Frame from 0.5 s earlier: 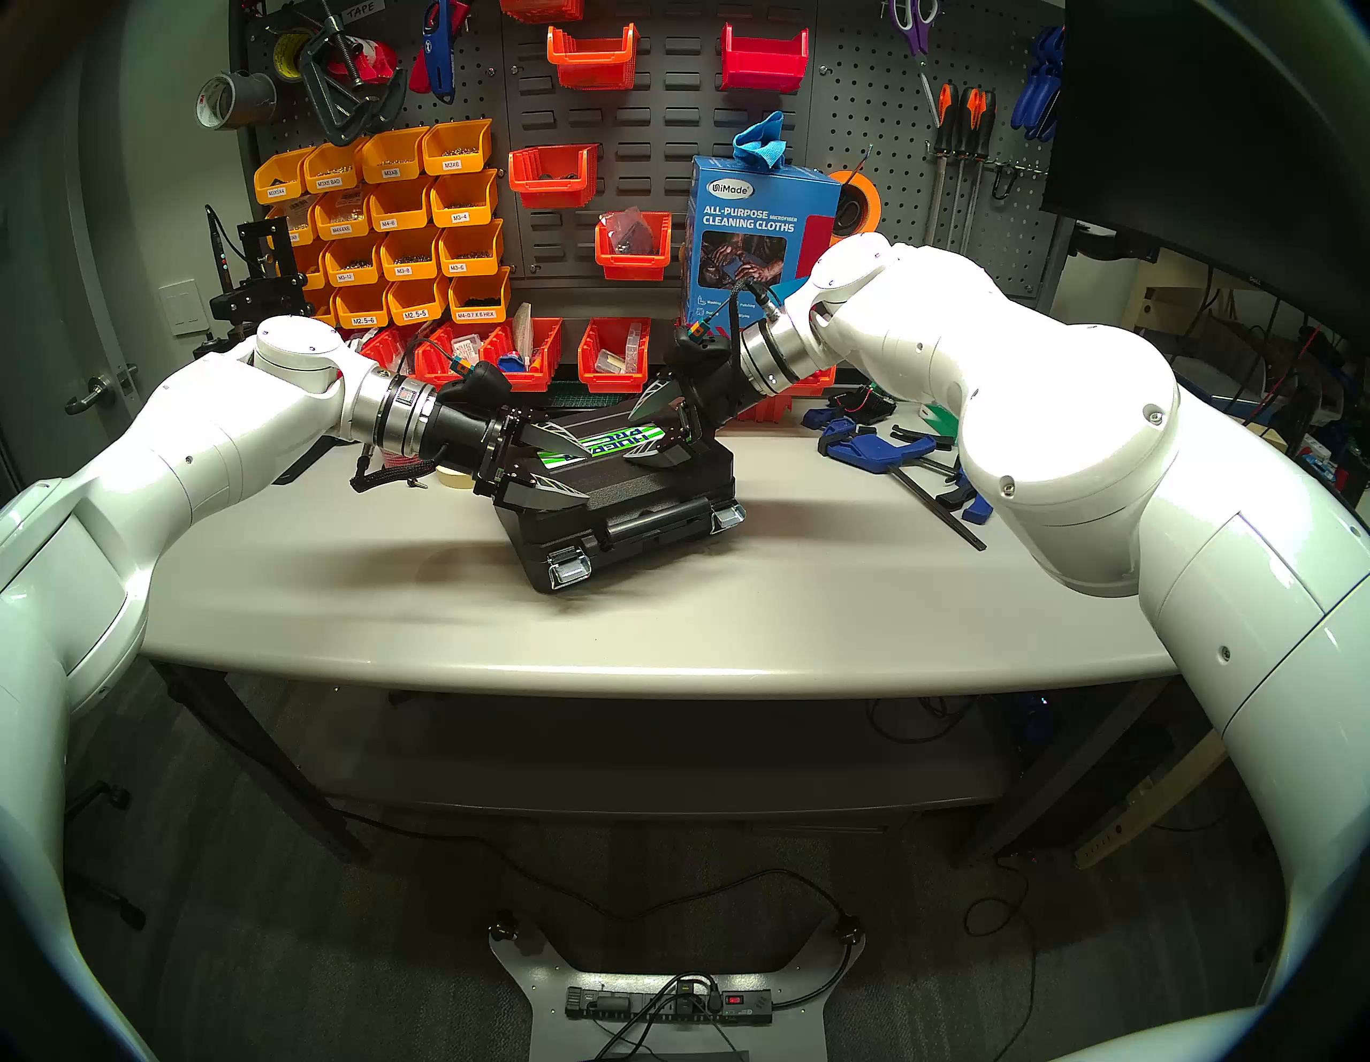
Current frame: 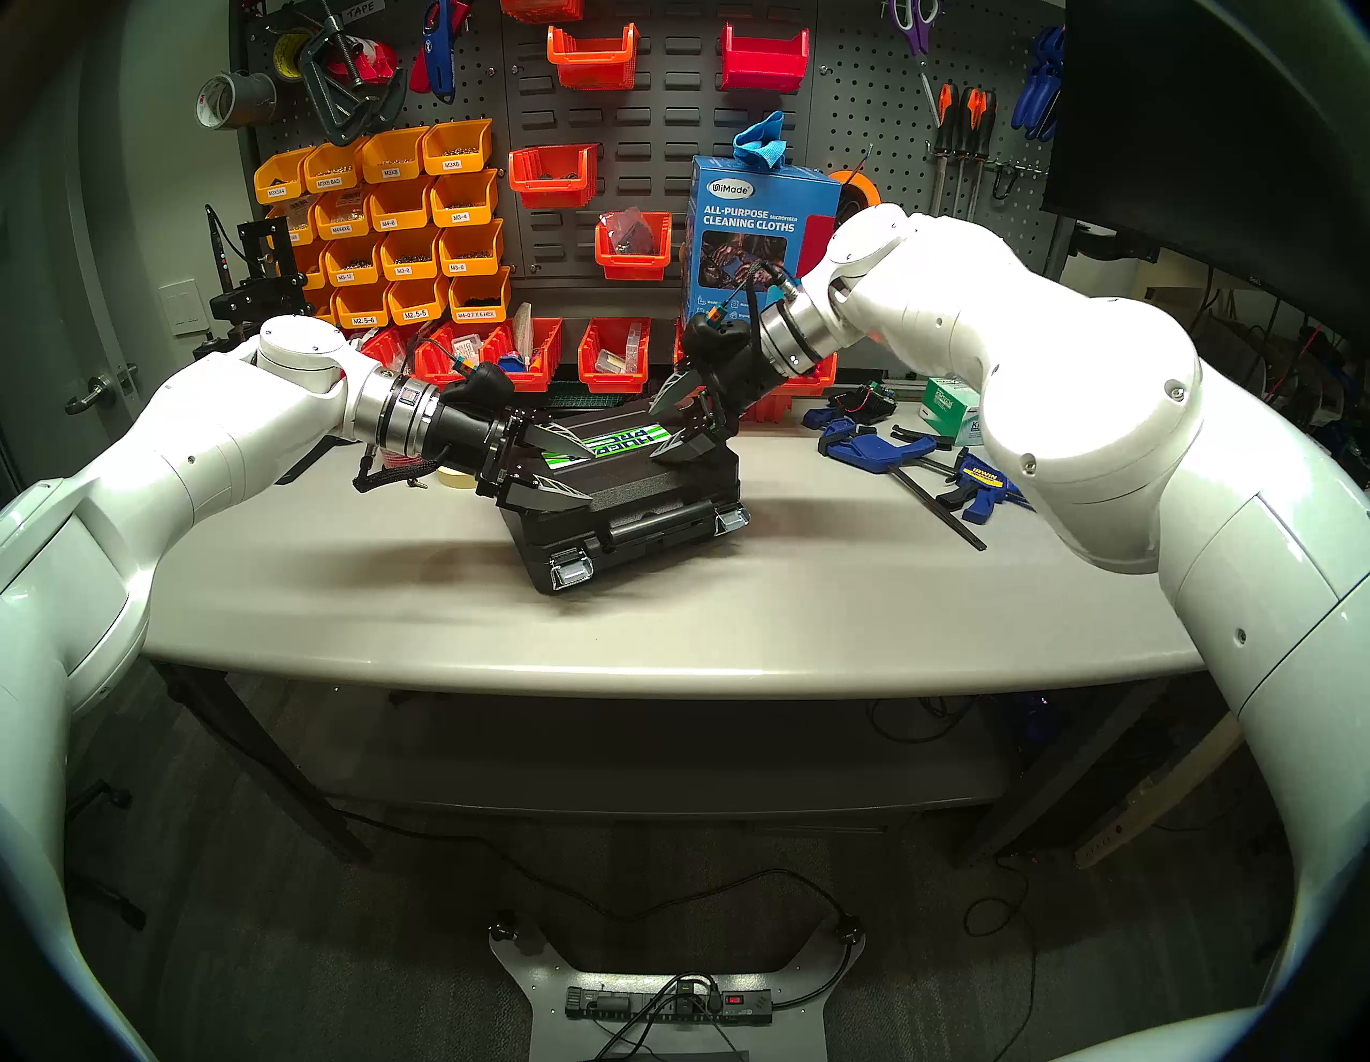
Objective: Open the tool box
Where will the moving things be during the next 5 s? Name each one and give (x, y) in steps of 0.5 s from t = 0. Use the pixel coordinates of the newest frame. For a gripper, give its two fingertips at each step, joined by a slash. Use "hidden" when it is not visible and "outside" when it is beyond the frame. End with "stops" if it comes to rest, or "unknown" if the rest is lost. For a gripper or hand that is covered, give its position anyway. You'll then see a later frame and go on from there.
black plastic tool box: (621, 495) (621, 495) (621, 495) (619, 495) (617, 495) (616, 495) (616, 495) (616, 495) (616, 495) (612, 488) (653, 484)
robot's left gripper: (559, 441)/(552, 481) (559, 441)/(552, 481) (559, 441)/(552, 481) (559, 441)/(552, 481) (540, 425)/(527, 472) (533, 355)/(512, 415) (573, 433)/(536, 495) (603, 461)/(571, 525) (625, 471)/(600, 536) (621, 498)/(600, 562) (613, 521)/(610, 532)
robot's right gripper: (671, 397)/(674, 440) (749, 336)/(754, 380) (822, 307)/(826, 350) (836, 304)/(838, 347) stops

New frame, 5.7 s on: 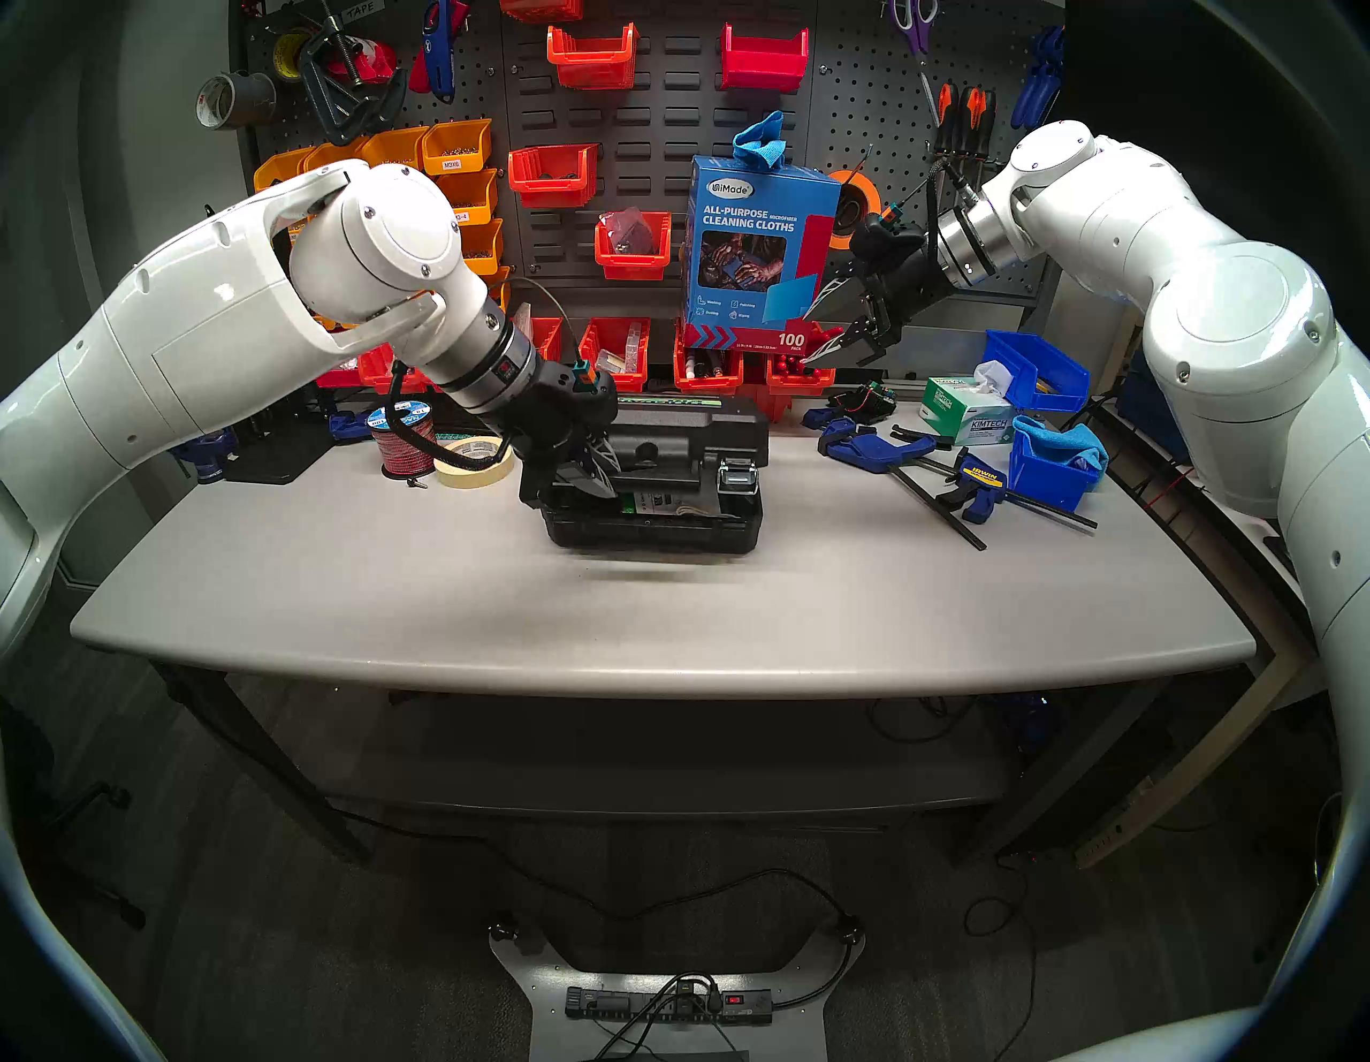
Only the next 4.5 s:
black plastic tool box: (651, 473) (625, 453) (600, 432) (588, 425) (582, 424) (563, 453) (537, 496) (527, 513) (516, 530) (510, 540)
robot's left gripper: (600, 469)/(598, 478) (580, 363)/(579, 368) (545, 289)/(545, 293) (537, 283)/(537, 287) (533, 285)/(534, 289) (535, 285)/(536, 288) (513, 306)/(530, 351) (520, 312)/(538, 356) (523, 293)/(541, 336) (500, 224)/(512, 267)

